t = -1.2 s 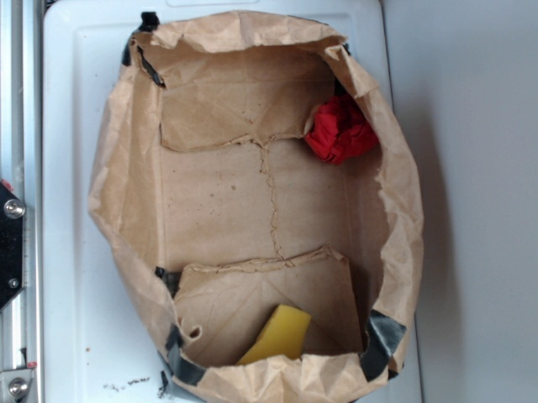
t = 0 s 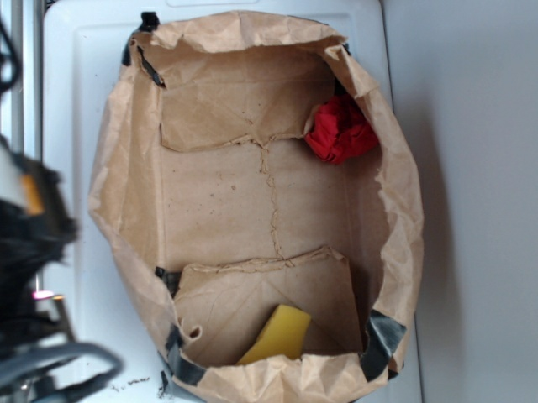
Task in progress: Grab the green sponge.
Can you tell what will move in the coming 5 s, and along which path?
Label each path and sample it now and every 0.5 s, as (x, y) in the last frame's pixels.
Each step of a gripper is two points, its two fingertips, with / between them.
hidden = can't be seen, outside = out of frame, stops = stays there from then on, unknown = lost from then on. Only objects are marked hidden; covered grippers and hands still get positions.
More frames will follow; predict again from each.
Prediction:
black robot gripper: (44, 235)/(42, 296) (155, 239)/(149, 298) (228, 230)/(218, 289) (248, 213)/(235, 273) (251, 212)/(238, 271) (255, 210)/(240, 269) (274, 218)/(255, 270) (285, 239)/(261, 282) (291, 287)/(258, 319) (300, 326)/(261, 340) (296, 340)/(267, 328)

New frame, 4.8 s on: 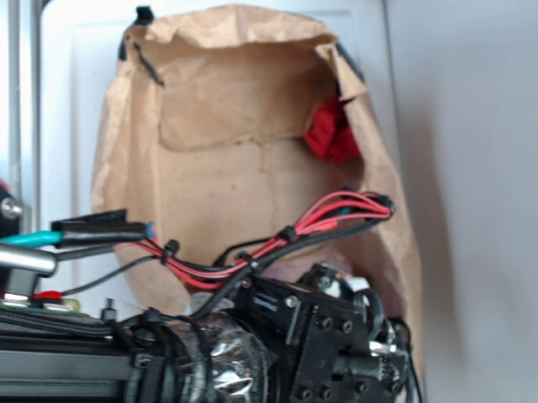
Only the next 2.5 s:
yellow and green sponge: hidden hidden hidden hidden (274, 240) (234, 225)
black robot gripper: (301, 343)/(262, 331) (291, 337)/(273, 325) (307, 319)/(290, 307) (332, 274)/(315, 262) (304, 218)/(286, 205) (267, 196)/(249, 181)

